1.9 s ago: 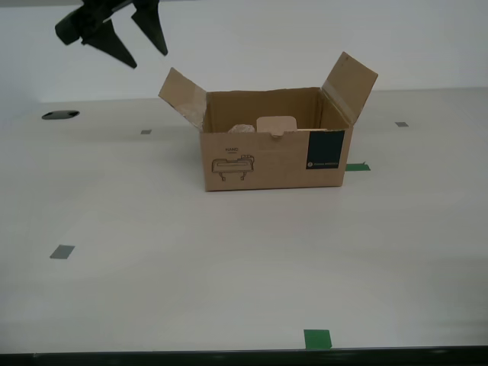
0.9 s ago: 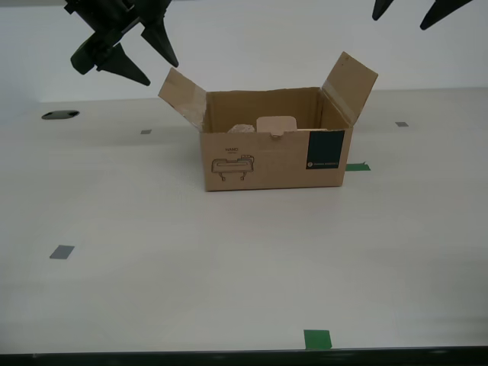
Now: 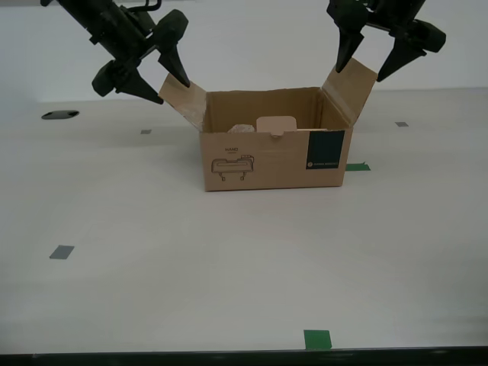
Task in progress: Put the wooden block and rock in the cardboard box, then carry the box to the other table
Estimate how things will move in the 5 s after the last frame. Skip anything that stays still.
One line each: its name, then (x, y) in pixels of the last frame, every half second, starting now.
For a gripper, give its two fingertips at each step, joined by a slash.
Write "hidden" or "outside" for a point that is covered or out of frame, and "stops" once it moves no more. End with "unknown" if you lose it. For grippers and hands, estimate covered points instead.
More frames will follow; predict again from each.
brown cardboard box: (273, 135) (273, 135) (273, 135) (273, 135) (274, 134) (275, 133) (277, 133) (279, 127) (279, 117) (282, 110) (284, 110)
pinkish speckled rock: (242, 135) (242, 135) (242, 135) (242, 135) (242, 134) (243, 133) (244, 133) (244, 126) (245, 115) (247, 109) (248, 110)
light wooden block: (295, 140) (295, 140) (295, 140) (295, 140) (295, 139) (295, 138) (297, 138) (299, 132) (301, 123) (304, 117) (306, 117)
left gripper: (162, 103)/(189, 86) (182, 124)/(205, 106) (188, 117)/(213, 98) (192, 112)/(213, 98) (200, 108)/(205, 104) (200, 109)/(205, 105) (202, 108)/(207, 104) (203, 100)/(209, 96) (204, 88)/(209, 84) (205, 81)/(211, 78) (206, 80)/(211, 76)
right gripper: (338, 72)/(378, 81) (328, 89)/(367, 98) (324, 97)/(363, 104) (323, 100)/(359, 105) (335, 101)/(342, 103) (335, 101)/(341, 103) (337, 101)/(343, 102) (340, 95)/(346, 96) (344, 85)/(350, 87) (348, 77)/(354, 78) (352, 77)/(358, 79)

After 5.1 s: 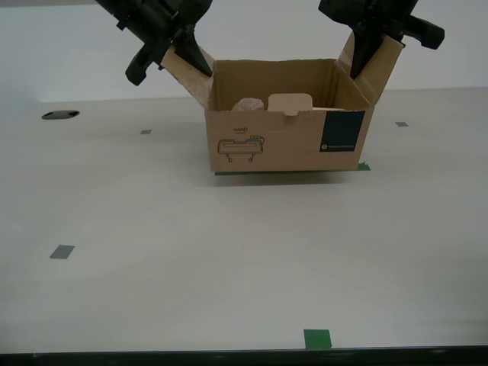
brown cardboard box: (284, 110) (289, 100) (291, 92) stops
pinkish speckled rock: (248, 110) (252, 100) (253, 93) (252, 94) (248, 86) (248, 88) stops
light wooden block: (307, 117) (312, 104) (315, 97) (315, 98) (312, 94) stops
left gripper: (206, 79)/(211, 75) (206, 76)/(211, 72) (206, 69)/(211, 65) (204, 69)/(210, 65) (202, 57)/(207, 53) (203, 58)/(208, 54) (203, 59)/(208, 55) stops
right gripper: (352, 78)/(358, 79) (357, 58)/(363, 59) (360, 49)/(366, 50) stops

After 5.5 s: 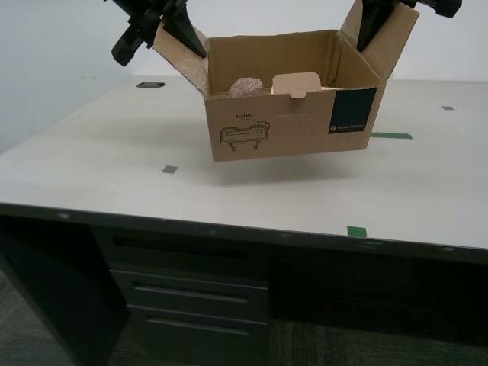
brown cardboard box: (289, 91) (275, 89) (261, 86) (249, 84) stops
pinkish speckled rock: (246, 90) (237, 86) (228, 83) (220, 79) (216, 76) stops
light wooden block: (310, 98) (301, 99) (293, 100) (285, 101) (282, 103) stops
left gripper: (200, 61)/(205, 57) (190, 57)/(196, 53) (181, 53)/(186, 49) (172, 47)/(178, 43) (168, 41)/(173, 37) (166, 47)/(171, 43) (165, 48)/(171, 44) (165, 48)/(171, 44) (168, 47)/(173, 43) (165, 50)/(171, 46) (165, 50)/(170, 46)
right gripper: (359, 50)/(365, 52) (349, 52)/(355, 54) (339, 54)/(345, 56) (330, 56)/(336, 58) (328, 57)/(334, 58) (328, 56)/(334, 57) (328, 56)/(334, 57) (327, 54)/(333, 56) (327, 53)/(333, 54) (326, 50)/(332, 52) (324, 49)/(331, 50)

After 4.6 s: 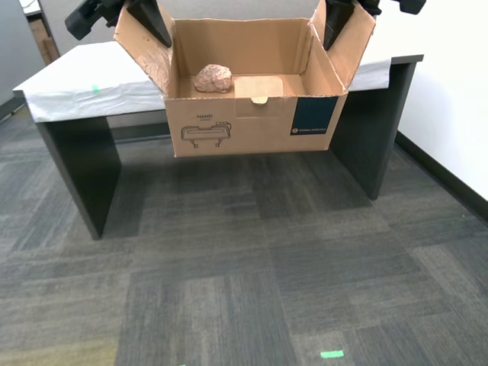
brown cardboard box: (251, 82) (249, 81) (249, 80) (249, 79) (253, 77) (261, 71) (259, 71) (259, 79) (257, 77) (259, 79) (266, 83)
pinkish speckled rock: (213, 79) (213, 77) (212, 76) (213, 74) (217, 74) (226, 71) (221, 65) (222, 77) (222, 75) (225, 79) (235, 85)
light wooden block: (284, 107) (282, 106) (281, 105) (277, 105) (267, 103) (248, 95) (243, 93) (244, 100) (241, 98) (243, 101) (252, 108)
left gripper: (165, 50)/(170, 47) (165, 50)/(170, 46) (165, 48)/(171, 45) (165, 48)/(171, 44) (171, 49)/(176, 45) (182, 44)/(188, 40) (184, 34)/(189, 30) (180, 50)/(186, 47) (179, 47)/(185, 44) (182, 51)/(188, 48) (191, 63)/(197, 59)
right gripper: (326, 50)/(332, 51) (324, 49)/(330, 50) (323, 48)/(329, 49) (323, 46)/(329, 48) (326, 45)/(332, 46) (332, 39)/(338, 41) (329, 50)/(335, 52) (329, 52)/(335, 53) (328, 52)/(334, 53) (329, 52)/(335, 54) (332, 53)/(338, 54)

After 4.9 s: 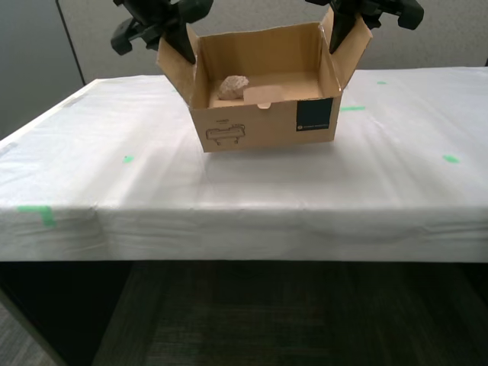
brown cardboard box: (265, 85) (269, 78) (271, 89) (274, 98) (278, 103) (282, 108) (285, 111) (285, 111) (283, 109) (289, 122) (291, 127)
pinkish speckled rock: (233, 88) (240, 77) (240, 89) (240, 100) (246, 108) (253, 114) (258, 120) (258, 119) (255, 118) (259, 127) (261, 130)
light wooden block: (251, 111) (255, 98) (256, 110) (258, 120) (263, 125) (269, 129) (274, 132) (273, 132) (272, 131) (276, 141) (277, 144)
left gripper: (189, 66)/(194, 63) (197, 52)/(203, 49) (198, 65)/(203, 62) (197, 79)/(202, 76) (193, 81)/(203, 77) (188, 80)/(205, 76) (184, 81)/(207, 75) (181, 85)/(210, 74) stops
right gripper: (331, 53)/(337, 55) (337, 51)/(342, 53) (337, 63)/(343, 64) (338, 67)/(344, 69) (340, 68)/(346, 70) (343, 68)/(348, 70) (345, 69)/(350, 70) (344, 68)/(349, 69) (341, 65)/(347, 67) (333, 63)/(353, 62) (325, 63)/(361, 62)

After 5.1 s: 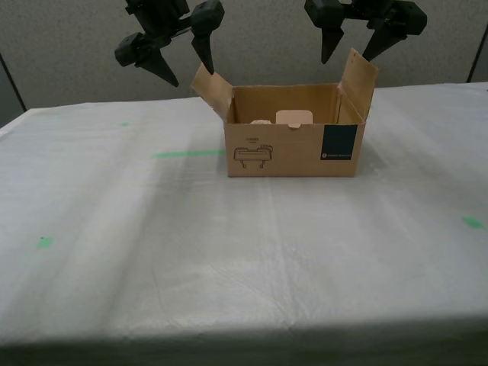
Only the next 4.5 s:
left gripper: (178, 86)/(213, 74) (178, 84)/(213, 72) (178, 82)/(213, 69) (173, 56)/(209, 43) (145, 9)/(181, 0) (109, 15)/(151, 3) (77, 19)/(125, 5) (75, 13)/(122, 0) (73, 17)/(120, 3) (67, 36)/(114, 18)
right gripper: (323, 63)/(362, 62) (324, 64)/(364, 63) (326, 65)/(365, 63) (339, 39)/(385, 39) (355, 12)/(408, 17) outside outside (427, 11)/(481, 1) (442, 14)/(486, 4) outside

